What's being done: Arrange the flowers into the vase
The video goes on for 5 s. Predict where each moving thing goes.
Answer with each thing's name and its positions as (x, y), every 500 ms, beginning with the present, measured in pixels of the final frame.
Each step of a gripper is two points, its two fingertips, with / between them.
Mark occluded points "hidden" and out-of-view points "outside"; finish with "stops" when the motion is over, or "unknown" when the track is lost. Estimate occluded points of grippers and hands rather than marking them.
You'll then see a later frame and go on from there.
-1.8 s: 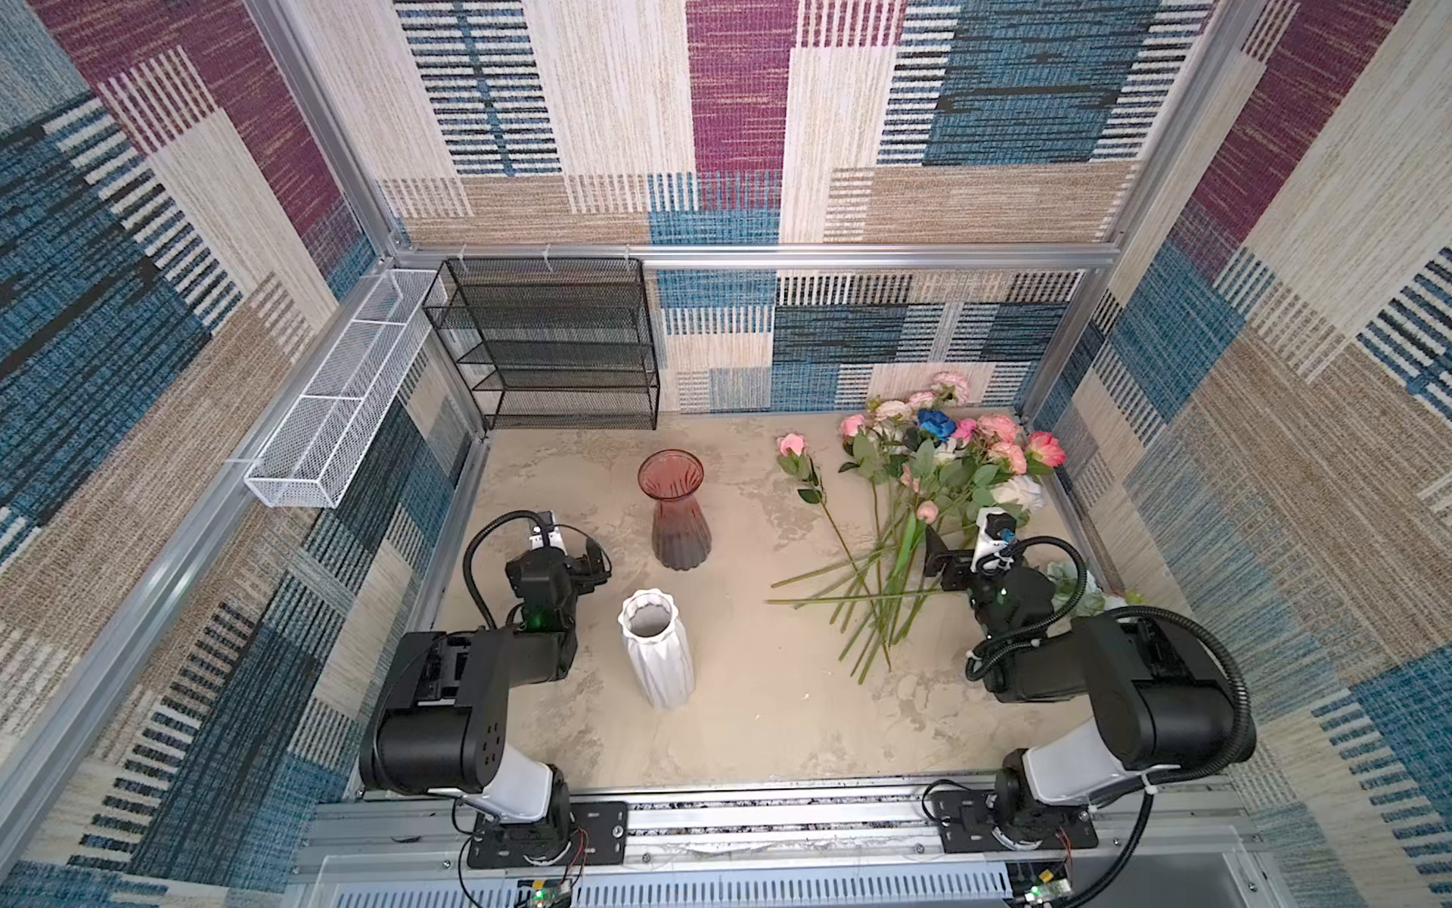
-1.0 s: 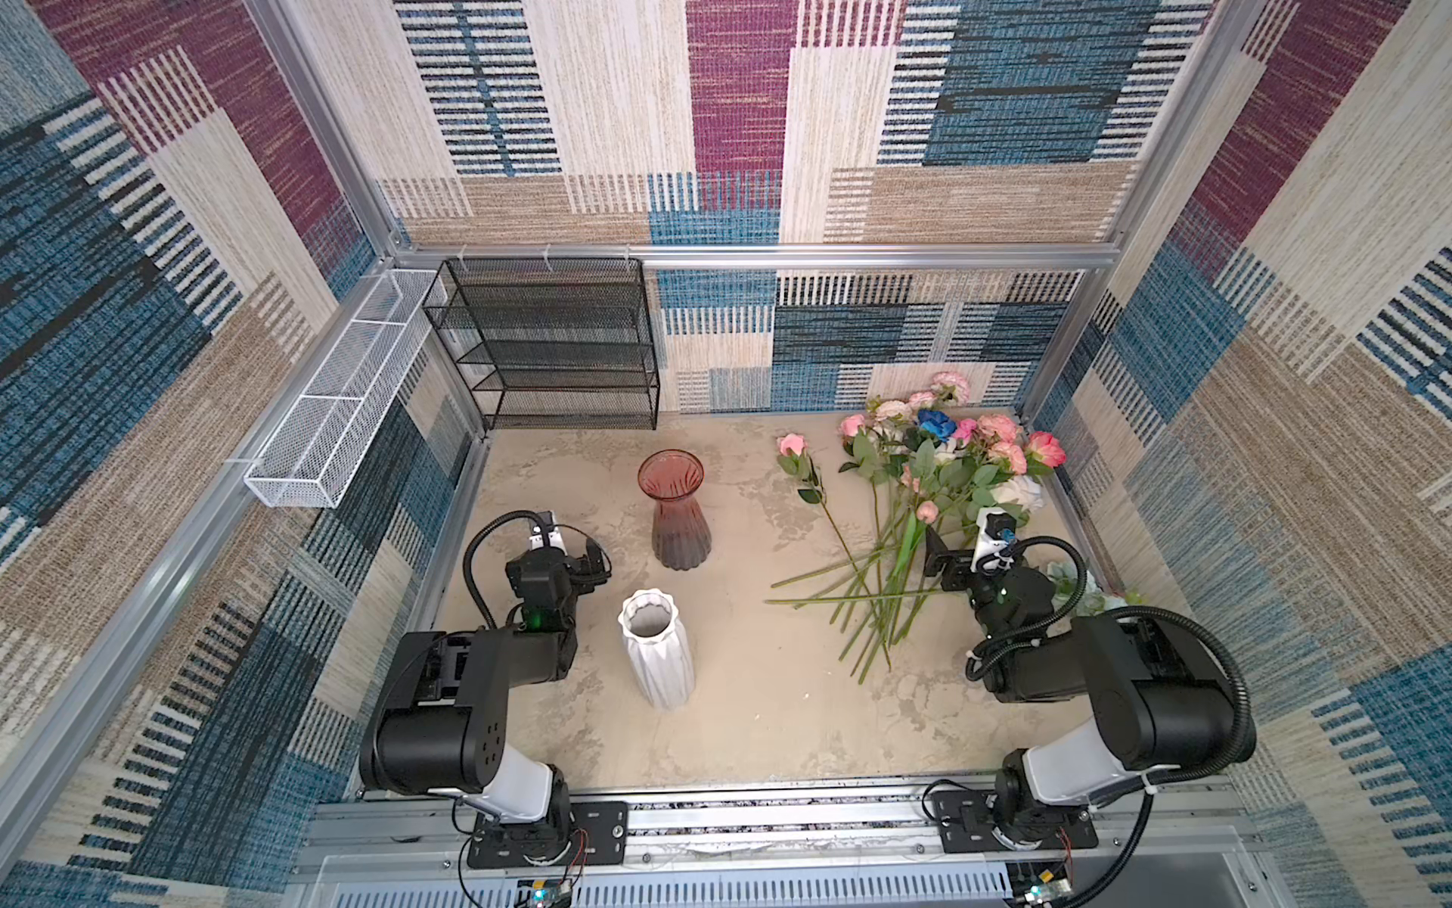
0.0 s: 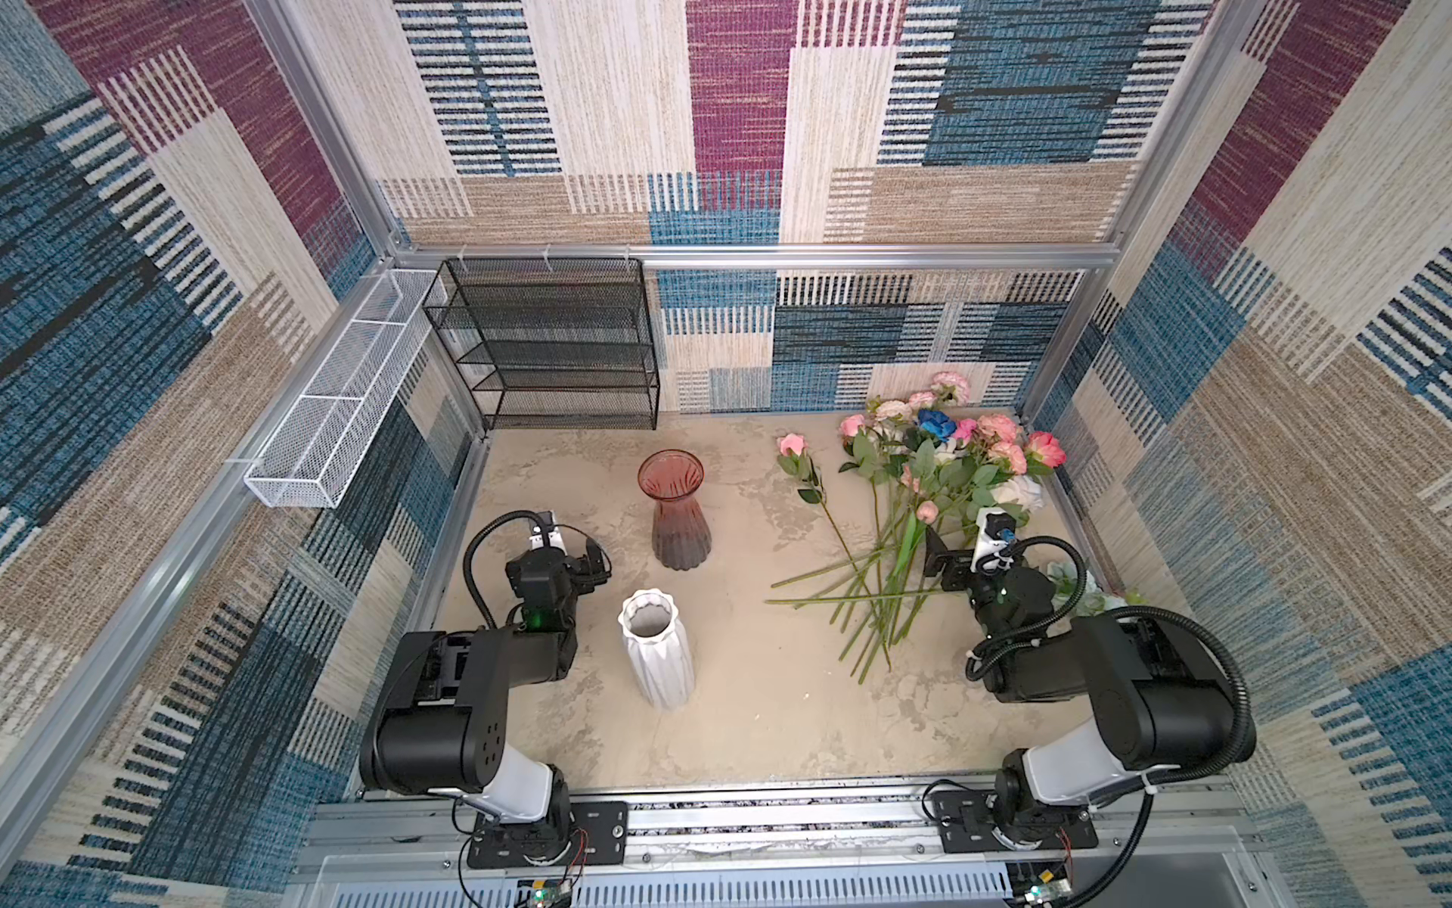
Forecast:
white ribbed vase: (656, 647) (656, 647) (656, 647) (656, 647) (656, 647) (656, 647) (656, 647) (656, 647) (698, 613) (737, 586) (744, 586)
robot's left gripper: (531, 553)/(588, 542) (514, 525)/(574, 512) (470, 545)/(510, 494) (502, 559)/(526, 516) (556, 649)/(576, 619) (567, 663)/(589, 630) (568, 659)/(592, 627) (571, 659)/(595, 628) (574, 659)/(598, 628) (583, 652)/(606, 622) (587, 650)/(610, 621)
robot's right gripper: (930, 528)/(986, 525) (947, 502)/(1006, 506) (976, 466)/(1020, 496) (874, 491)/(910, 501) (775, 564)/(807, 543) (668, 654)/(701, 596) (625, 650)/(663, 590) (617, 638)/(649, 592) (638, 623)/(663, 590) (707, 563)/(739, 534) (714, 557)/(745, 532)

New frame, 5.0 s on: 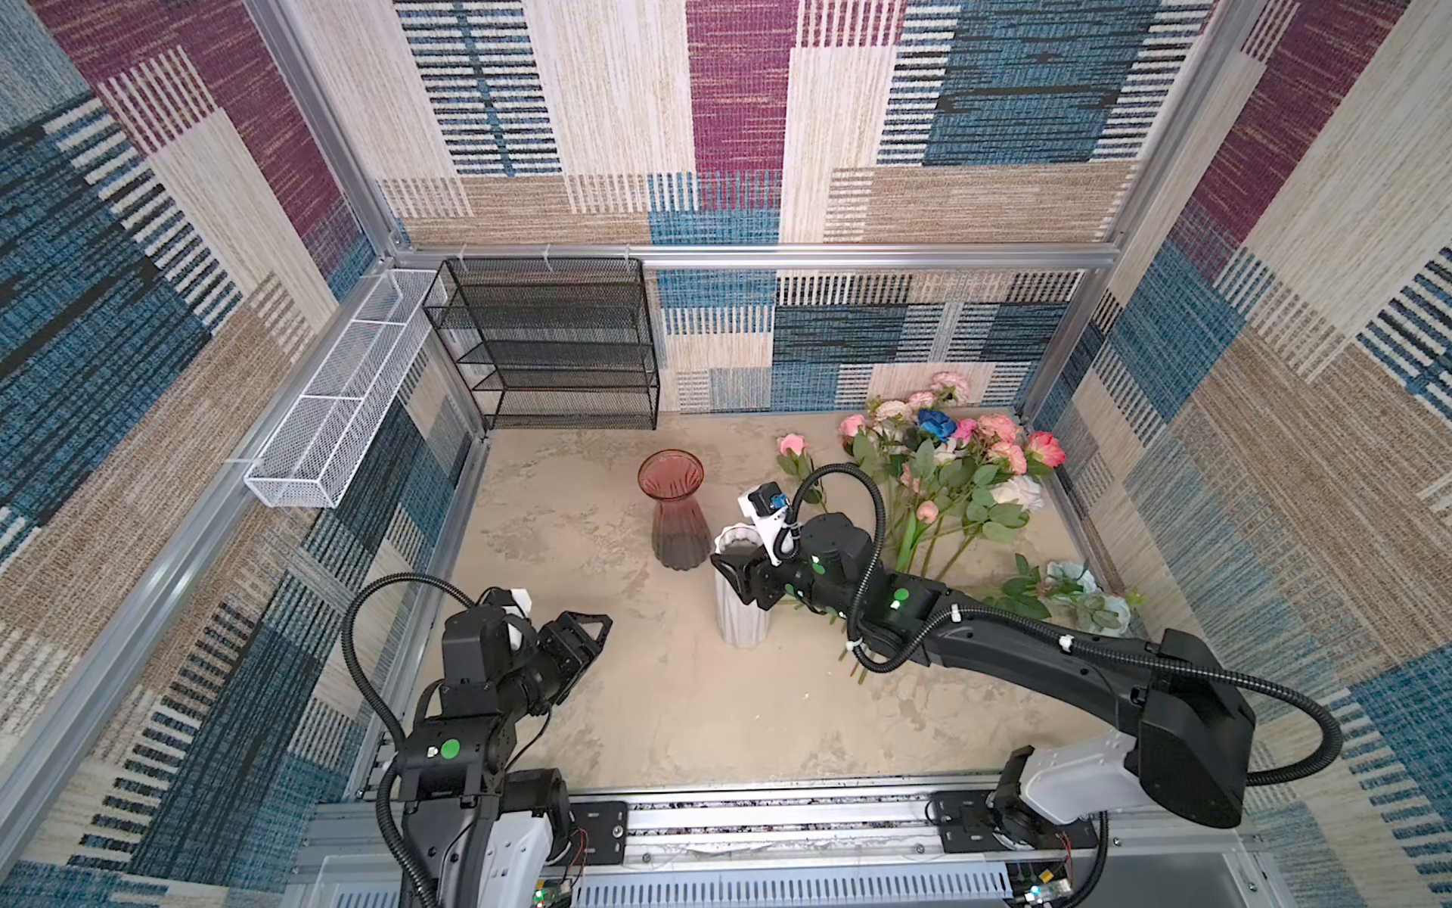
red glass vase: (674, 508) (674, 508) (674, 508) (674, 508) (704, 496) (754, 484) (774, 481) stops
light blue flower stem: (998, 597) (998, 597) (998, 597) (998, 597) (998, 597) (998, 597) (998, 597) (998, 597) (998, 597) (998, 597) (1015, 559)
robot's left gripper: (587, 650)/(610, 621) (604, 646)/(629, 618) (635, 612)/(657, 593) (622, 568)/(637, 552) (662, 550)/(676, 538) (719, 518)/(735, 508) (664, 525)/(689, 505) (640, 576)/(664, 553) (639, 610)/(662, 586) stops
robot's right gripper: (714, 557)/(745, 532) (721, 540)/(770, 504) (837, 491)/(879, 484) (850, 507)/(889, 502) (861, 504)/(900, 500) (859, 513)/(899, 508) (867, 512)/(906, 516) (906, 543)/(931, 559) (920, 587)/(936, 612) (921, 580)/(930, 599) (928, 574)/(928, 576)

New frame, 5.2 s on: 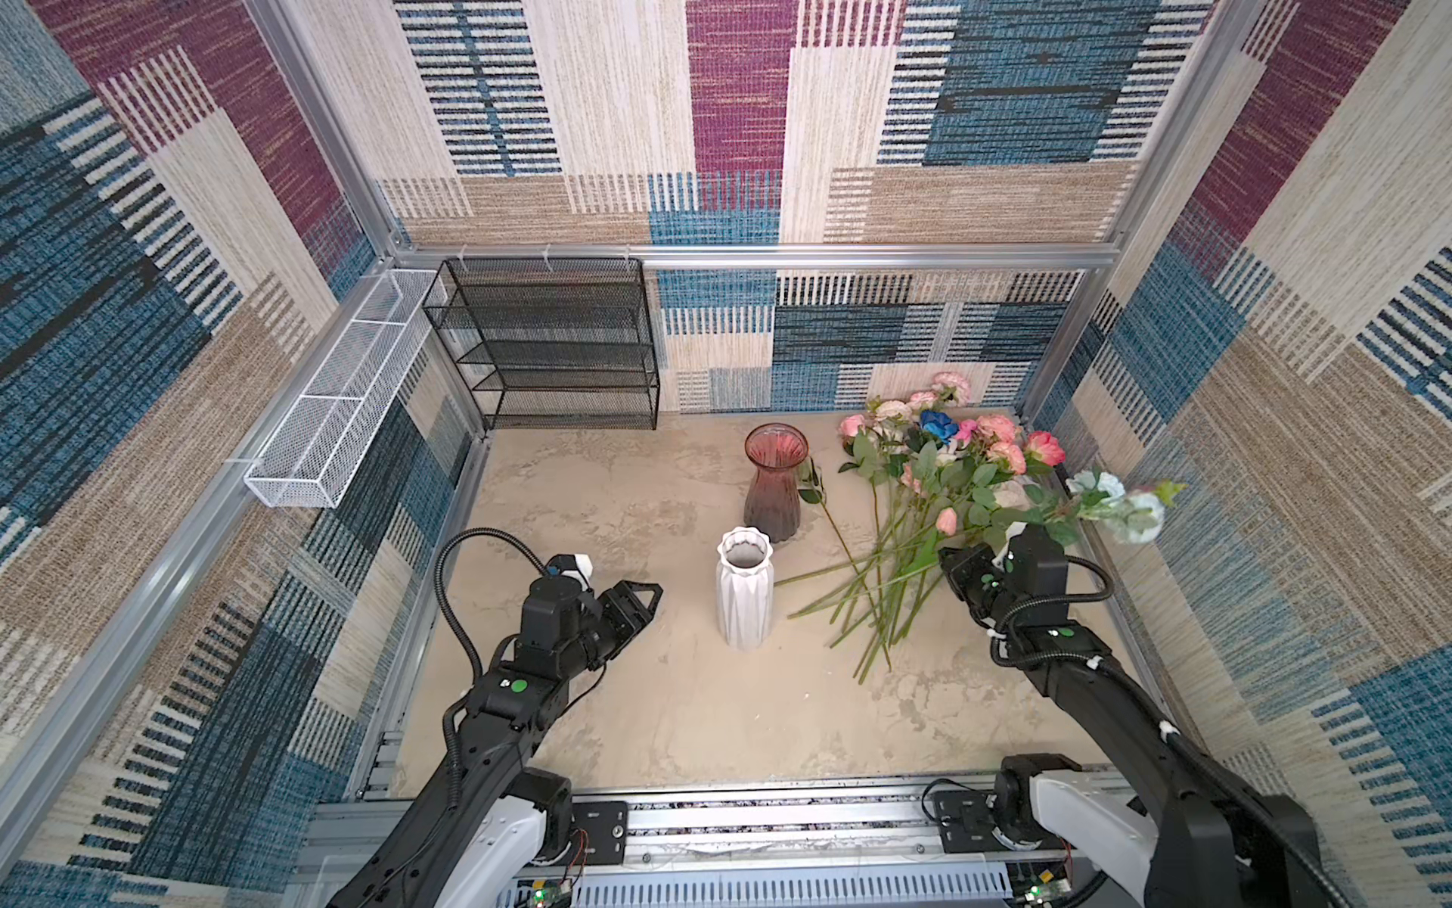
light blue flower stem: (1026, 533) (1111, 379) (1125, 239) (964, 241) (809, 318) (749, 378) (723, 394) stops
robot's left gripper: (638, 611)/(660, 589) (637, 600)/(660, 578) (640, 598)/(662, 577) (639, 595)/(662, 574) (645, 594)/(669, 573) (652, 586)/(675, 567) (651, 588)/(673, 570) (650, 600)/(673, 581) stops
robot's right gripper: (942, 551)/(943, 553) (983, 450)/(985, 451) (913, 333)/(915, 333) (818, 382)/(821, 381) (749, 461)/(752, 459) (735, 499)/(762, 482) (799, 534)/(832, 516) (880, 550)/(900, 562) (863, 549)/(873, 564) stops

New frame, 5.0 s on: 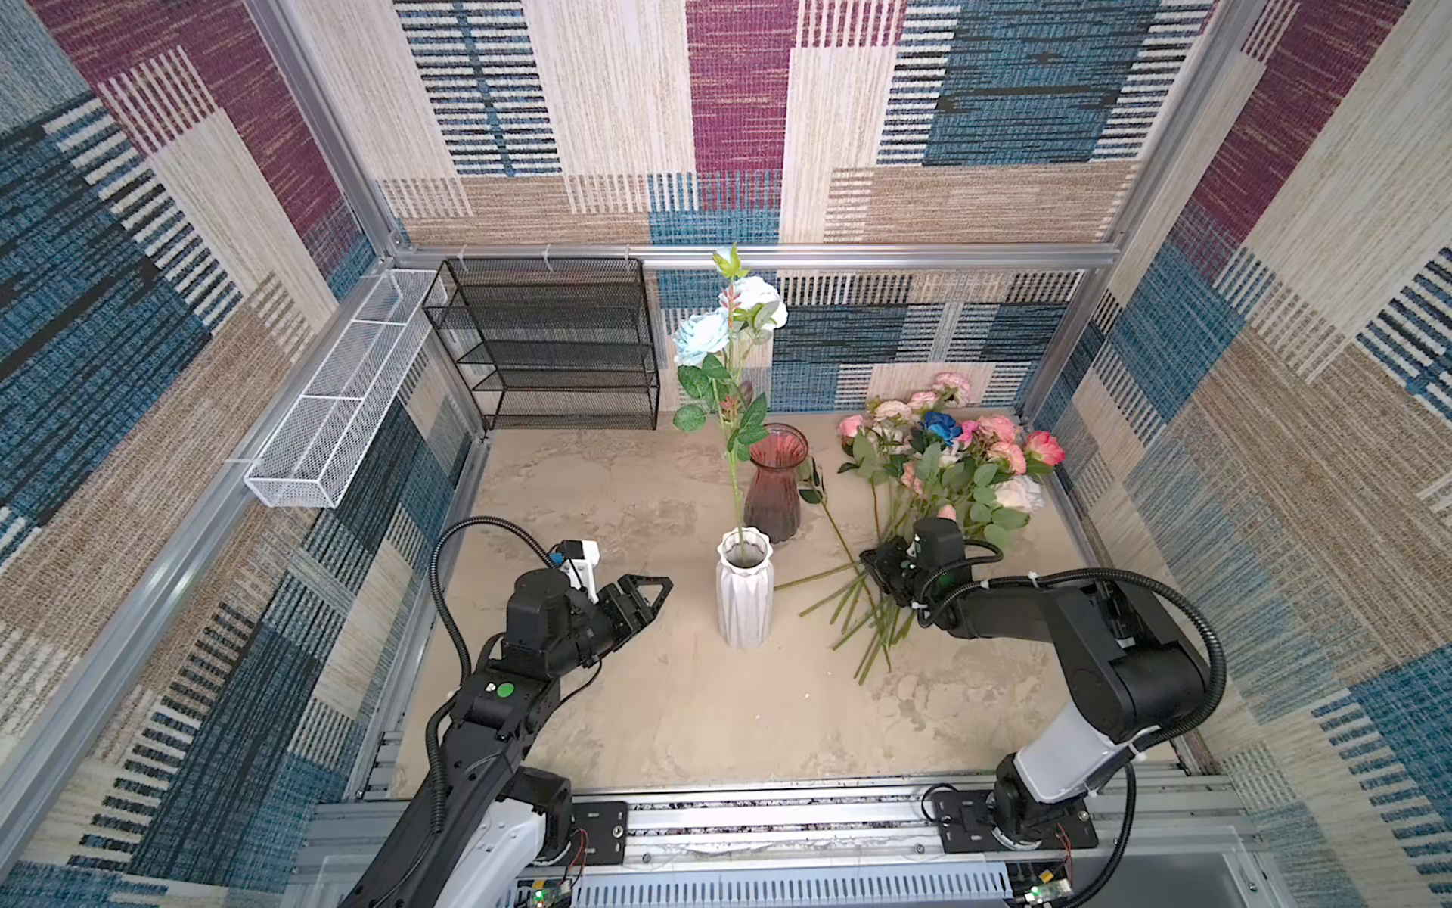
cream rose: (937, 524) (962, 477) (994, 370) (960, 465) (966, 438) (985, 347) (824, 340) (816, 331) (749, 393) (746, 463) (772, 484)
robot's right gripper: (863, 554)/(865, 558) (884, 486)/(885, 487) (902, 447)/(903, 447) (901, 504)/(902, 505) (904, 484)/(905, 484) (878, 452)/(880, 451) (756, 481)/(758, 479) (757, 464)/(760, 462) (733, 515)/(735, 513) (746, 540)/(776, 514) (863, 564)/(894, 560)

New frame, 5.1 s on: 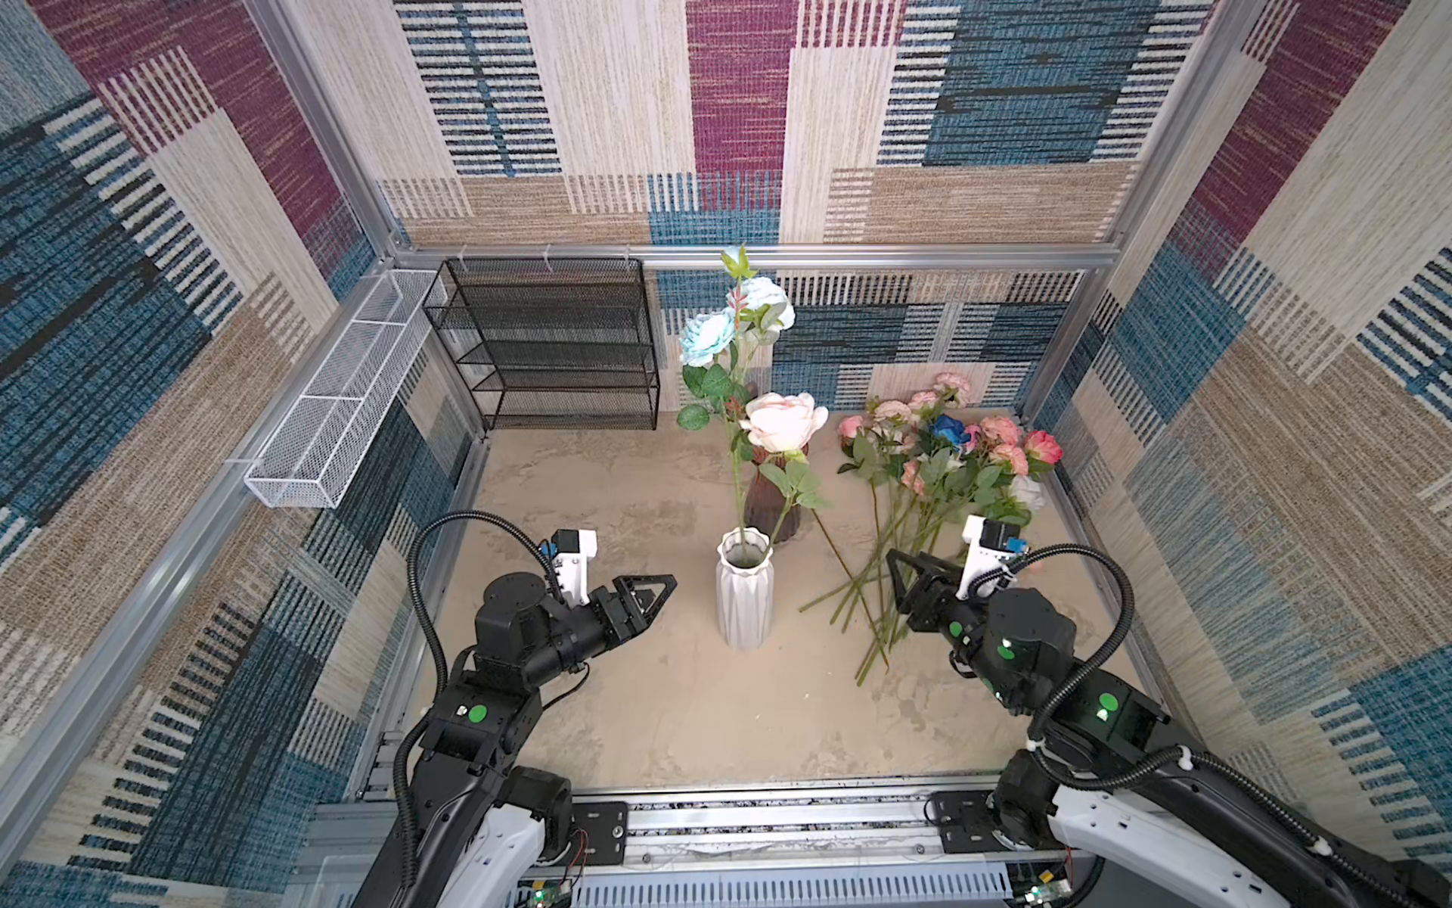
cream rose: (778, 481) (820, 540) (824, 545) (834, 525) stops
pink peony stem: (957, 513) (957, 513) (957, 513) (957, 513) (957, 513) (957, 513) (957, 513) (962, 508) (1002, 469) (1043, 429) (1076, 392)
robot's right gripper: (888, 554)/(916, 557) (928, 545)/(942, 558) (935, 527)/(945, 541) (930, 526)/(937, 538) (929, 530)/(932, 536) (935, 519)/(940, 530) (930, 521)/(935, 532) (927, 512)/(929, 518) (936, 492)/(937, 493) (976, 444)/(977, 444) (991, 502)/(992, 502)

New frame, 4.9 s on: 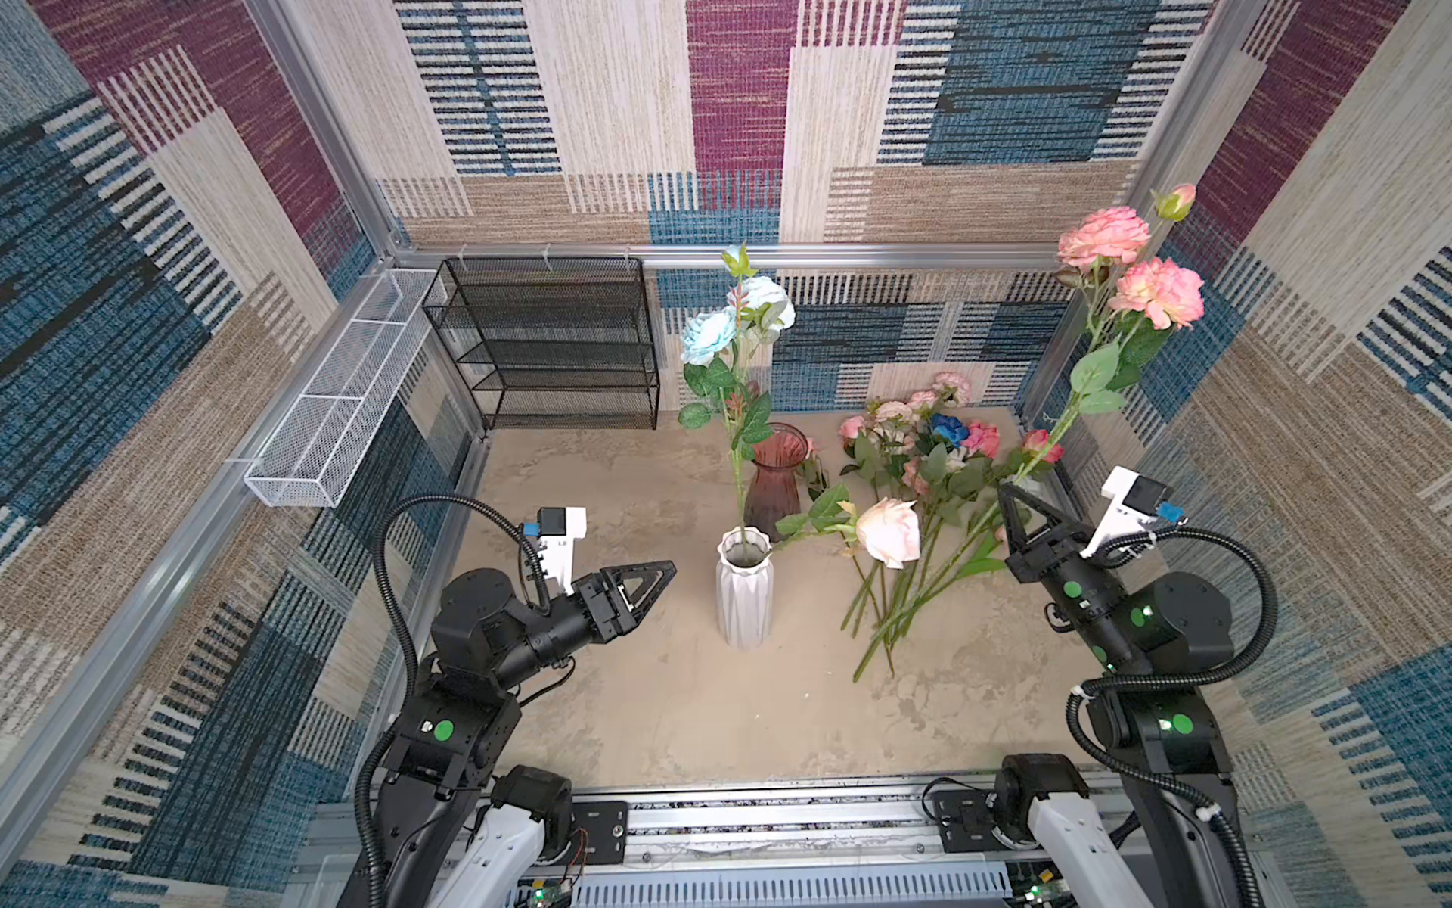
pink peony stem: (1075, 397) (1080, 370) (1123, 312) (1178, 250) (1191, 232) (1191, 232) (1103, 230) (993, 227) (790, 231) (702, 213) (669, 216)
robot's left gripper: (655, 573)/(674, 568) (682, 582)/(693, 594) (778, 542)/(786, 572) (869, 455)/(877, 500) (955, 434)/(968, 479) (1001, 504)/(1017, 542) (1017, 527)/(1019, 531) (963, 495)/(965, 498) (815, 486)/(817, 490) (744, 432)/(747, 434) (740, 409)/(742, 411)
robot's right gripper: (1000, 487)/(1001, 487) (997, 553)/(998, 551) (1019, 537)/(1019, 535) (1047, 466)/(1046, 464) (1057, 439)/(1056, 437) (1048, 436)/(1047, 435) (1048, 443)/(1044, 434) (1037, 456)/(1039, 430) (943, 467)/(962, 475) stops

